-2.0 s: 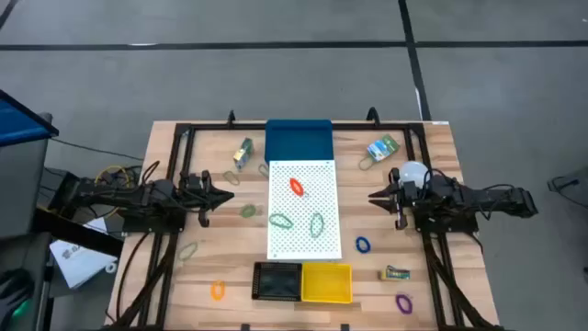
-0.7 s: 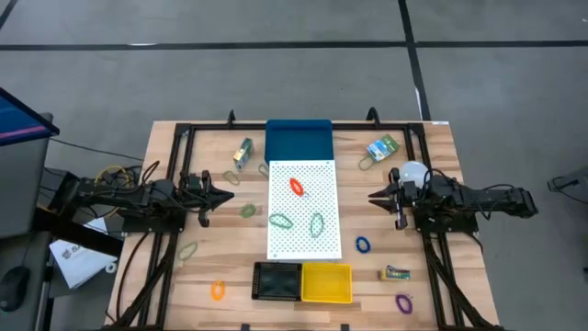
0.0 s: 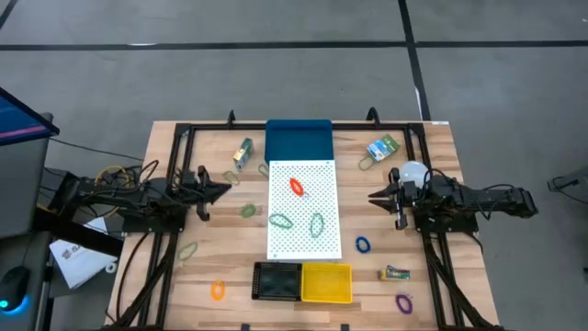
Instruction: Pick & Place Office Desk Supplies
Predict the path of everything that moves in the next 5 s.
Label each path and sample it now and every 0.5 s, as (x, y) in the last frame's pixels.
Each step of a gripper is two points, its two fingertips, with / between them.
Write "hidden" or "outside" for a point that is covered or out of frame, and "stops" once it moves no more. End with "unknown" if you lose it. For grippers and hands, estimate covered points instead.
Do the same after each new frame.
robot's left gripper: (232, 184)/(232, 184) (224, 166)/(224, 166) (226, 166)/(226, 166) (231, 170)/(231, 170) (230, 166)/(230, 166) stops
robot's right gripper: (368, 200)/(368, 196) (368, 200)/(368, 196) (374, 187)/(374, 183) (419, 160)/(416, 157) (435, 145)/(432, 143) (417, 138)/(413, 135) (353, 145)/(355, 138) (320, 161)/(326, 154) (336, 149)/(349, 138) (361, 151)/(373, 141) (367, 157)/(378, 148)

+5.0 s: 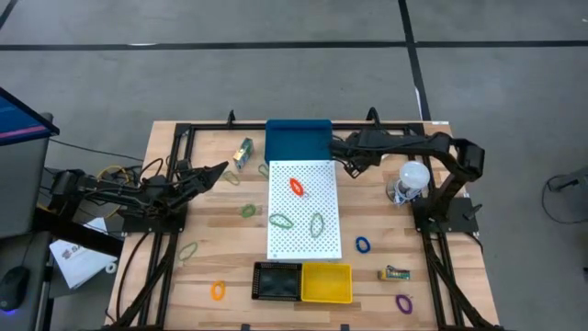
green and blue staple box: (383, 147) hidden hidden hidden hidden hidden hidden hidden (331, 127) (319, 122) (311, 127)
robot's right gripper: (367, 157)/(378, 148) (368, 155)/(380, 147) (370, 160)/(381, 151) (374, 159)/(384, 150) (375, 157)/(378, 155) (376, 158)/(376, 157) (374, 158)/(374, 158) (378, 147)/(378, 147) (358, 131)/(358, 131) (325, 121)/(325, 121) (314, 126)/(314, 126)

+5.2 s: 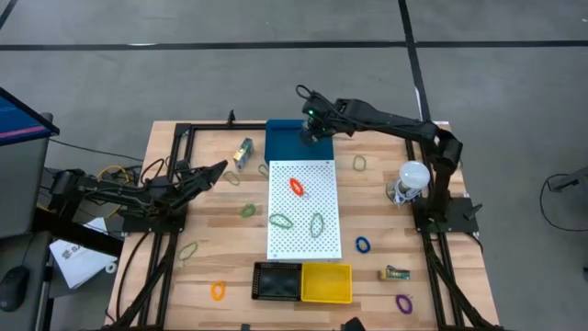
green and blue staple box: (311, 131) (318, 139) (312, 148) stops
green and blue staple box: (243, 153) (243, 153) (243, 153) (243, 153) (243, 153) (243, 153) (243, 153) (243, 154) (242, 149) (267, 109) (273, 121)
robot's left gripper: (228, 161)/(229, 162) (229, 162)/(229, 163) (229, 163)/(229, 164) (233, 165)/(235, 169) (238, 143)/(252, 153) (233, 140)/(248, 147) (237, 147)/(252, 154) (239, 151)/(251, 158) (242, 145)/(245, 146) (266, 107)/(268, 107) (288, 129)/(291, 128)
robot's right gripper: (317, 128)/(317, 128) (320, 134)/(320, 134) (305, 136)/(309, 134) (305, 131)/(309, 128) (315, 122)/(320, 119) (339, 133)/(344, 129) (364, 148)/(369, 144) (365, 155)/(370, 151) stops

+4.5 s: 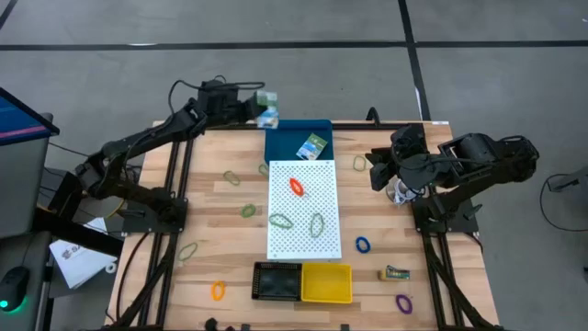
green and blue staple box: (267, 109) (273, 121) (278, 132) (282, 142) (280, 147) (280, 147) (280, 147) (279, 147) stops
robot's left gripper: (266, 107)/(268, 107) (288, 129)/(291, 128) (282, 136)/(285, 135) (278, 138)/(283, 136) (279, 136)/(287, 133) (276, 138)/(282, 136) (280, 140)/(280, 140) (281, 146)/(281, 146) (274, 142)/(274, 142) (272, 141)/(272, 141) (280, 142)/(280, 142)

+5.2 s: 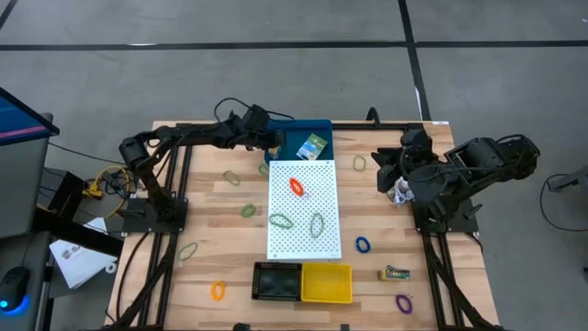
green and yellow staple box: (395, 274) (395, 274) (395, 274) (395, 274) (395, 274) hidden hidden hidden hidden (351, 130) (320, 132)
robot's left gripper: (283, 143)/(283, 143) (273, 139)/(273, 139) (252, 160)/(252, 160) (255, 168)/(256, 175) (263, 172)/(265, 186) (260, 169)/(262, 184) (260, 169)/(262, 184) (259, 171)/(260, 183) (247, 165)/(249, 178) (240, 158)/(243, 170) (239, 156)/(243, 167)
robot's right gripper: (371, 153)/(376, 150) (371, 155)/(376, 152) (378, 208)/(382, 203) (413, 287)/(415, 280) (408, 273)/(411, 255) (401, 289)/(402, 265) (392, 283)/(394, 262) (391, 274)/(392, 268) (369, 208)/(373, 204) (336, 115)/(339, 114) (289, 123)/(291, 122)

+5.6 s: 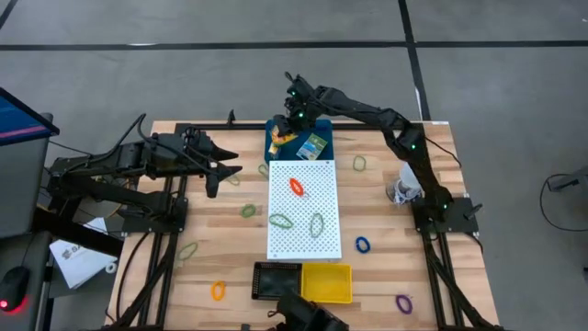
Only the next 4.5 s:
green and yellow staple box: (284, 134) (293, 134) (302, 134) (299, 131) (295, 130) (296, 130) (300, 134) (299, 143) (298, 142) (299, 153)
black tray: (277, 281) (277, 281) (277, 281) (277, 281) (277, 281) (277, 281) (277, 281) (277, 281) (277, 281) (276, 295)
robot's right gripper: (279, 135)/(283, 135) (295, 140)/(299, 139) (302, 136)/(309, 134) (298, 134)/(305, 130) (291, 132)/(294, 130) (290, 112)/(290, 112) (292, 136)/(292, 136) (294, 142)/(294, 142) (301, 143)/(301, 143) (295, 150)/(295, 150)

